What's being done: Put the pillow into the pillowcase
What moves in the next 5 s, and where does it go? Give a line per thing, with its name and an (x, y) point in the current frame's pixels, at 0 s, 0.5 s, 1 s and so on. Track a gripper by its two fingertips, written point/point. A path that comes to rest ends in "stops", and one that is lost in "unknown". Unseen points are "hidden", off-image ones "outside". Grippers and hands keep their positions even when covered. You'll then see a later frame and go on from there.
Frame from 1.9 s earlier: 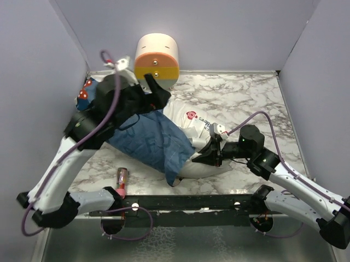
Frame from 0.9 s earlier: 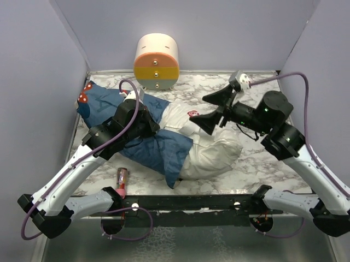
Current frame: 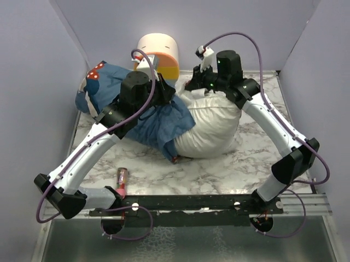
white pillow: (186, 118) (200, 120) (200, 123) (200, 124) (200, 124) (199, 124) (199, 123) (198, 124) (201, 131) (200, 134) (203, 136)
blue cartoon pillowcase: (136, 108) (142, 118) (141, 120) (140, 119) (140, 119) (140, 119) (140, 119) (142, 121) (143, 123) (142, 125) (141, 131)
robot's left gripper: (175, 90)/(176, 90) (163, 127)/(175, 127) (169, 110)/(179, 109) (168, 113)/(183, 115) (169, 110)/(185, 114) (172, 111)/(180, 113) (180, 111)/(180, 111) (188, 122)/(188, 122) (185, 133)/(185, 133) (182, 133)/(182, 133) (196, 117)/(196, 117)
robot's right gripper: (184, 88)/(185, 87) (194, 126)/(195, 125) (193, 134)/(198, 120) (197, 127)/(208, 120) (196, 126)/(204, 122) (197, 126)/(203, 123) (196, 124)/(197, 124) (186, 123)/(186, 122) (198, 111)/(213, 98) (202, 111)/(207, 107) (192, 112)/(193, 112)

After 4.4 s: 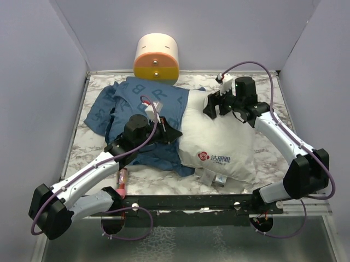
white pillow: (200, 133) (201, 139) (211, 122) (207, 135) (205, 136) stops
blue cartoon pillowcase: (143, 123) (139, 133) (149, 123) (150, 115) (156, 120) (146, 118) (145, 118) (144, 118) (143, 118) (148, 120) (144, 120)
robot's left gripper: (182, 134)/(182, 134) (194, 116)/(194, 116) (199, 94)/(199, 94) (184, 126)/(188, 127) (167, 91)/(181, 93) (180, 102)/(195, 108) (183, 103)/(188, 105) (188, 105)/(188, 105) (189, 108)/(189, 108) (179, 101)/(191, 105) (182, 116)/(194, 120)
robot's right gripper: (203, 111)/(215, 104) (192, 114)/(193, 113) (196, 93)/(197, 93) (204, 122)/(204, 121) (202, 130)/(202, 130) (202, 130)/(202, 129) (201, 128)/(202, 128) (199, 126)/(206, 119) (195, 116)/(207, 106) (202, 119)/(203, 118) (201, 118)/(202, 117)

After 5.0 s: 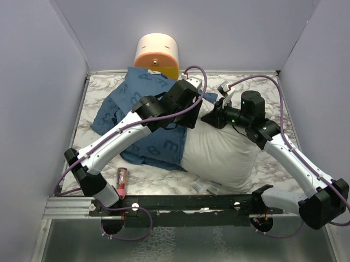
white pillow: (203, 139) (202, 139) (196, 140) (192, 137) (193, 136) (193, 136) (193, 135) (200, 116) (202, 110) (198, 114) (195, 118)
blue cartoon pillowcase: (144, 120) (144, 120) (138, 120) (138, 117) (139, 115) (138, 114) (138, 112) (146, 103) (156, 88) (150, 93) (144, 100)
robot's left gripper: (182, 115)/(194, 120) (184, 117)/(184, 117) (204, 92)/(204, 92) (215, 63)/(217, 64) (164, 109)/(177, 109) (172, 113)/(173, 113) (180, 105)/(180, 105) (198, 81)/(198, 81) (189, 106)/(189, 106) (181, 134)/(181, 134) (180, 133)/(180, 133)
robot's right gripper: (201, 118)/(202, 117) (201, 117)/(201, 117) (192, 106)/(192, 105) (187, 94)/(188, 94) (192, 107)/(193, 106) (193, 106)/(194, 106) (190, 103)/(191, 102) (189, 79)/(189, 78) (190, 98)/(190, 97) (192, 116)/(201, 96) (208, 115)/(219, 107)

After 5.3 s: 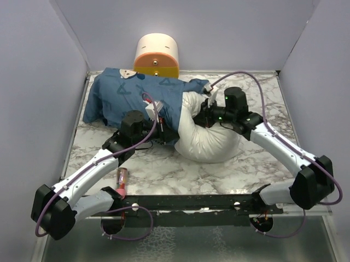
white pillow: (192, 121) (182, 126) (180, 132) (179, 133) (181, 130) (189, 114) (189, 131) (192, 137) (193, 139) (190, 140) (188, 138)
blue cartoon pillowcase: (139, 104) (127, 117) (126, 122) (126, 123) (128, 119) (137, 101) (153, 112) (149, 117) (149, 118) (147, 121) (141, 130)
robot's left gripper: (181, 135)/(181, 135) (163, 105)/(174, 112) (176, 92)/(188, 102) (171, 101)/(181, 110) (187, 88)/(187, 88) (204, 70)/(204, 70) (196, 112)/(196, 112) (186, 132)/(186, 132) (184, 137)/(184, 137) (184, 150)/(184, 150) (188, 148)/(192, 151)
robot's right gripper: (190, 121)/(191, 121) (182, 132)/(182, 131) (182, 136)/(182, 135) (182, 136)/(182, 135) (182, 133)/(182, 133) (184, 95)/(185, 95) (190, 132)/(192, 131) (203, 121)/(213, 107) (202, 136)/(214, 124) (198, 133)/(199, 132) (182, 125)/(183, 124)

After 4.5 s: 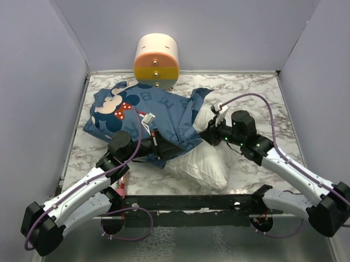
white pillow: (190, 140) (188, 139) (186, 138) (186, 138) (187, 140) (187, 146) (199, 136) (209, 129) (198, 142) (198, 143) (196, 140)
blue cartoon pillowcase: (147, 120) (141, 129) (137, 137) (136, 138) (135, 139) (136, 140) (150, 127) (160, 114) (148, 117) (148, 118) (144, 121)
robot's left gripper: (184, 149)/(184, 149) (189, 148)/(192, 150) (163, 98)/(179, 100) (162, 101)/(181, 102) (173, 99)/(173, 99) (185, 100)/(185, 100) (213, 78)/(214, 78) (207, 109)/(207, 109) (194, 119)/(194, 119) (194, 120)/(194, 120) (209, 94)/(209, 94)
robot's right gripper: (199, 133)/(200, 132) (182, 124)/(183, 124) (189, 135)/(192, 132) (191, 136)/(194, 134) (191, 125)/(203, 114) (188, 128)/(197, 115) (190, 96)/(191, 95) (193, 112)/(195, 111) (204, 116)/(220, 103) (213, 118)/(228, 111) (195, 108)/(196, 107)

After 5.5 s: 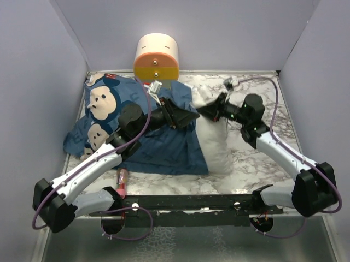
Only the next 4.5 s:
white pillow: (192, 128) (188, 144) (188, 140) (187, 124) (180, 117) (175, 130) (167, 137) (157, 135) (159, 138) (159, 138)
blue cartoon pillowcase: (138, 127) (142, 134) (138, 131) (137, 121) (132, 114) (127, 124) (121, 131) (118, 137) (115, 143) (113, 142)
robot's left gripper: (193, 111)/(198, 112) (167, 83)/(183, 81) (182, 102)/(191, 104) (187, 62)/(187, 62) (187, 124)/(187, 124) (184, 141)/(184, 141) (180, 153)/(180, 153) (177, 147)/(185, 148) (153, 123)/(167, 121) (143, 140)/(152, 141)
robot's right gripper: (195, 109)/(196, 108) (201, 130)/(201, 129) (201, 130)/(201, 129) (187, 84)/(188, 83) (199, 142)/(201, 138) (205, 119)/(212, 99) (174, 140)/(174, 139) (163, 130)/(163, 130) (168, 141)/(168, 140) (167, 141)/(168, 140)

